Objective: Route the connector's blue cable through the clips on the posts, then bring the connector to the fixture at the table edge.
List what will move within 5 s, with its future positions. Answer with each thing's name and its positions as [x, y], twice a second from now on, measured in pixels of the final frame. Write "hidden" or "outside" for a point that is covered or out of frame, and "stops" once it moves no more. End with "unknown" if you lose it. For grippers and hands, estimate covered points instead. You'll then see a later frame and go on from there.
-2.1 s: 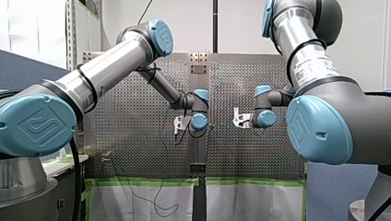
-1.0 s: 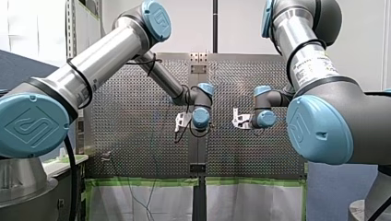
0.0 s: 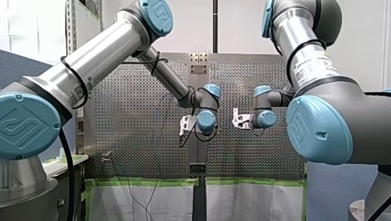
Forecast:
robot's left gripper: [208, 130] [209, 130] [209, 129] [209, 128] [210, 128] [215, 118] [217, 107] [211, 96] [204, 89] [193, 84] [183, 82]

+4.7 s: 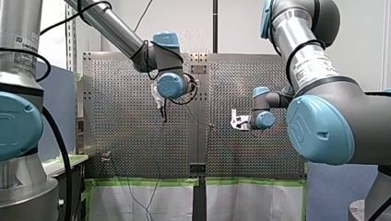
thin blue cable with connector: [156, 153] [158, 151] [160, 150] [161, 149] [162, 146] [163, 143] [163, 141] [162, 140] stops
robot's left gripper: [189, 83] [180, 82] [175, 103] [166, 118] [165, 117] [166, 115] [165, 116] [164, 115] stops
robot's right gripper: [242, 125] [243, 125] [246, 113] [256, 104] [271, 90] [284, 91] [290, 96] stops

